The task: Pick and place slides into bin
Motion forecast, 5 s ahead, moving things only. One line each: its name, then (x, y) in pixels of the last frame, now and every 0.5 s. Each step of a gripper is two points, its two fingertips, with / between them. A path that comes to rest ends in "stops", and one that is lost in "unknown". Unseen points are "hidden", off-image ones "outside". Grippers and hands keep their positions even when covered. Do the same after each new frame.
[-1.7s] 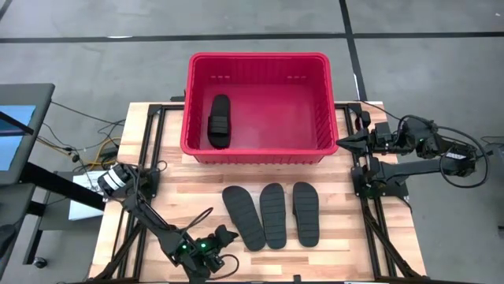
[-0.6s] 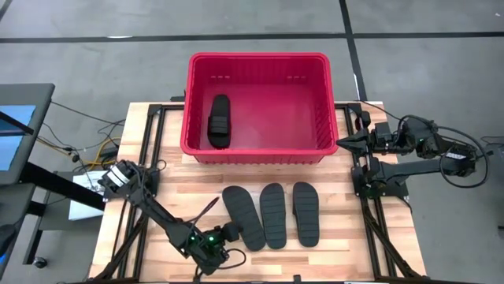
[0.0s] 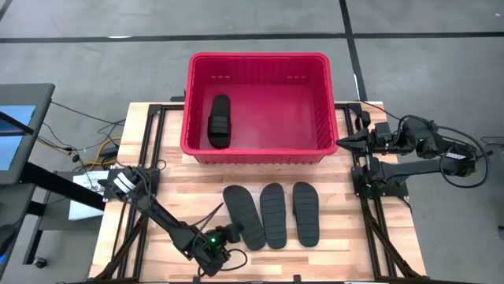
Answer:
black slide sandal: (244, 217) (241, 221) (238, 226) (237, 232) (232, 215) (222, 161) (224, 111) (233, 82) (237, 74) (237, 76) (243, 88)
robot's left gripper: (244, 226)/(237, 227) (248, 224)/(244, 225) (240, 225)/(238, 226) (238, 237)/(237, 239) (232, 225)/(232, 229) (213, 151)/(215, 156) (215, 101)/(216, 106) (229, 75)/(230, 79) (234, 65)/(234, 68) (231, 65)/(231, 67) (239, 82)/(239, 83)

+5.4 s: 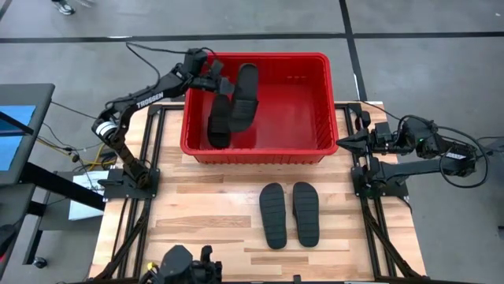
black slide sandal: (244, 98) (245, 100) (246, 104) (247, 105) (249, 106) (250, 110) (250, 113) (250, 113) (247, 112) stops
robot's left gripper: (240, 89)/(241, 89) (240, 91)/(241, 92) (244, 97)/(245, 97) (244, 98)/(246, 98) (247, 98)/(248, 99) (248, 102)/(249, 103) (248, 105)/(249, 106) (247, 104)/(248, 106) (244, 103)/(245, 104) stops

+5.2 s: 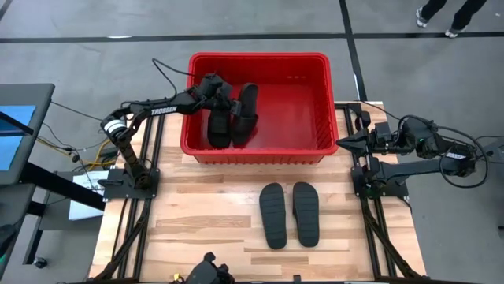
robot's left gripper: (242, 105)/(244, 105) (243, 105)/(245, 106) (244, 107)/(247, 108) (244, 106)/(247, 107) (242, 106)/(247, 107) (238, 110)/(244, 111) (243, 103)/(248, 104) (243, 108)/(248, 110) (259, 108)/(262, 110) (259, 100)/(260, 107) (235, 89)/(237, 98)

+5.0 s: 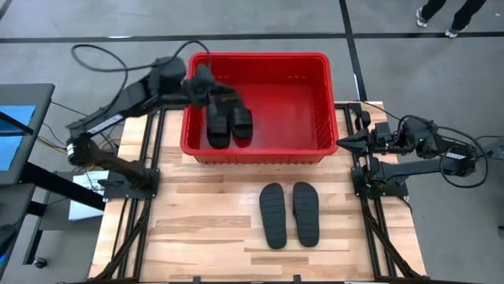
robot's left gripper: (235, 89)/(237, 98) (217, 112)/(220, 122) (185, 129)/(185, 138) (193, 132)/(193, 141) (195, 122)/(197, 131) (200, 130)/(201, 138) (201, 139)/(199, 147) stops
robot's right gripper: (336, 143)/(336, 143) (336, 143)/(336, 143) (336, 143)/(336, 143) (336, 143)/(336, 143) (338, 138)/(338, 138) (335, 172)/(335, 172) (332, 188)/(332, 188) (322, 187)/(324, 186) (316, 190)/(322, 187) (313, 191)/(319, 186) (311, 193)/(316, 188)

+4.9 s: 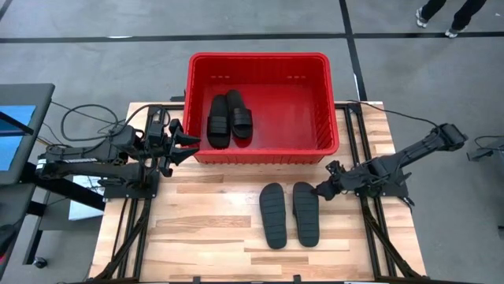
black slide sandal: (306, 214) (306, 214) (303, 215) (304, 222) (306, 210) (313, 157) (320, 98) (311, 78) (302, 68) (299, 70) (300, 74)
robot's left gripper: (201, 140)/(199, 148) (201, 140)/(199, 148) (201, 142)/(199, 150) (202, 143)/(200, 152) (202, 143)/(200, 151) (202, 141)/(200, 149) (201, 133)/(201, 140) (201, 132)/(201, 140) (200, 130)/(201, 137) stops
robot's right gripper: (311, 192)/(316, 187) (307, 194)/(312, 189) (305, 195)/(306, 195) (306, 203)/(306, 202) (308, 198)/(308, 197) (329, 139)/(329, 137) (328, 105)/(328, 103) (316, 78)/(317, 76) (308, 69)/(309, 67) stops

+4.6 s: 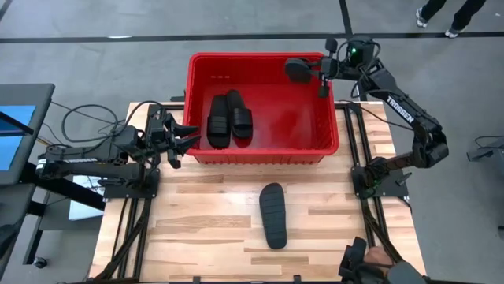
black slide sandal: (298, 70) (301, 75) (299, 75) (297, 76) (299, 78) (299, 77) (298, 77) (297, 78) stops

